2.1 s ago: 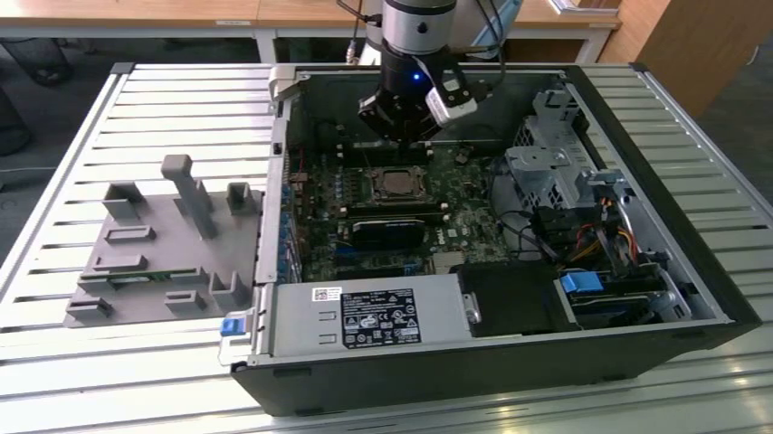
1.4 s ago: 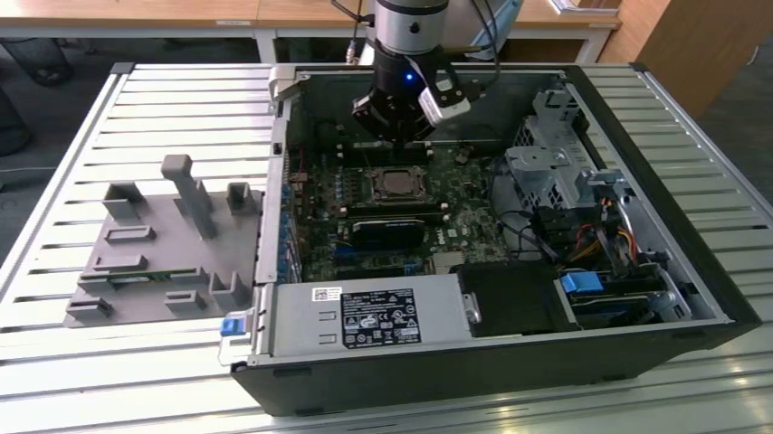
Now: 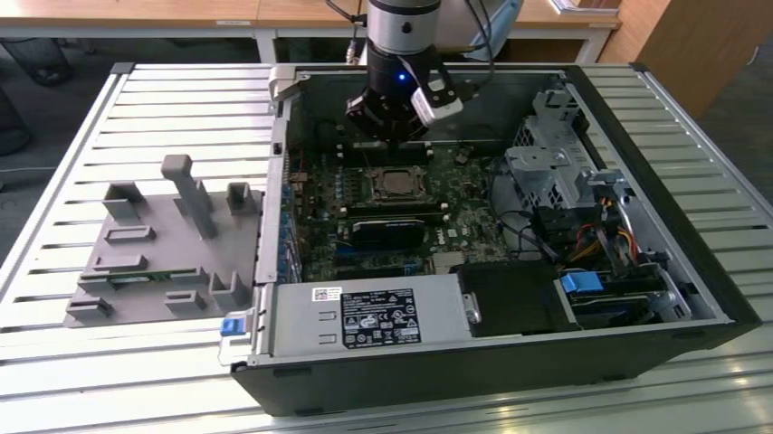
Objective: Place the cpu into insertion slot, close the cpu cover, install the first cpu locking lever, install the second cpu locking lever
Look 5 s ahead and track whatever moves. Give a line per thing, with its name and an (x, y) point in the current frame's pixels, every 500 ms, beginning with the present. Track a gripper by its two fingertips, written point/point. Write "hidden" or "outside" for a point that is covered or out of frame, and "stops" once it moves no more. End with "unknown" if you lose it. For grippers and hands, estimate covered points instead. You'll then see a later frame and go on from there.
gripper: (395, 178)/(394, 178) (391, 179)/(391, 179) (385, 179)/(384, 179) (374, 180)/(373, 180) (367, 181)/(367, 181) (361, 181)/(360, 181) (358, 180)/(357, 180) (356, 176)/(355, 176) (354, 172)/(354, 172) stops

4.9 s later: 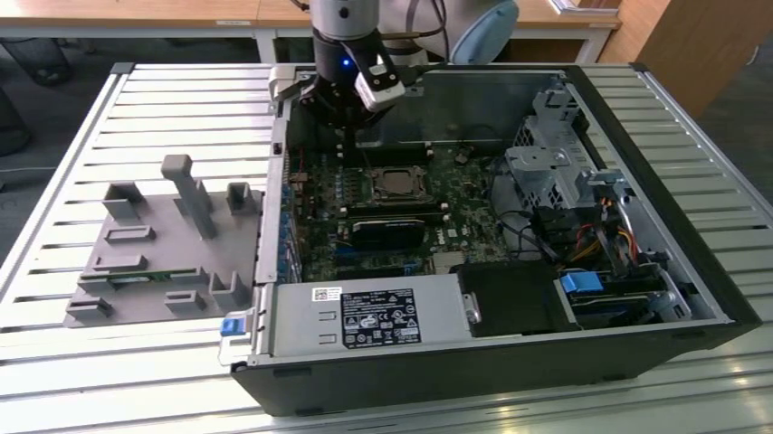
metal cpu locking lever: (366, 154) (366, 154) (366, 154) (367, 154) (367, 154) (368, 153) (368, 153) (370, 153) (374, 153) (380, 155) (389, 158)
gripper: (352, 167)/(352, 167) (352, 165)/(351, 165) (352, 164)/(352, 164) (354, 164)/(353, 164) (354, 164)/(354, 164) (356, 164)/(356, 164) (361, 164)/(360, 164) (365, 163)/(364, 163) (369, 163)/(368, 163) (376, 162)/(375, 162) (384, 162)/(383, 162)

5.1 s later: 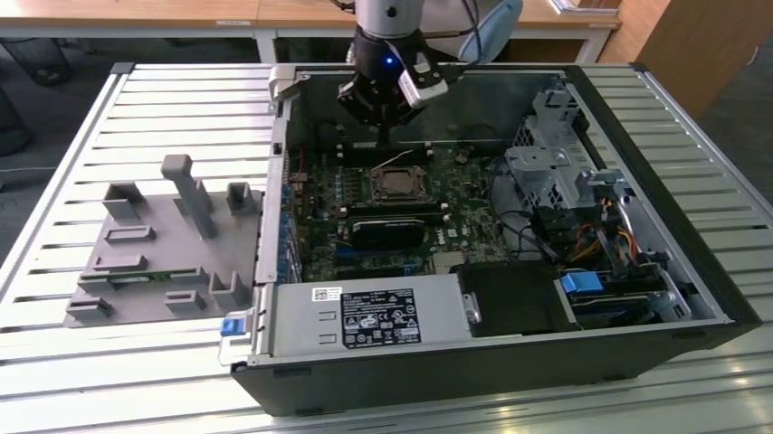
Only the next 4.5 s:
gripper: (385, 162)/(384, 162) (385, 160)/(384, 160) (385, 162)/(385, 162) (390, 164)/(390, 164) (393, 166)/(393, 166) (395, 170)/(395, 170) (398, 169)/(397, 169) (400, 169)/(400, 169) stops

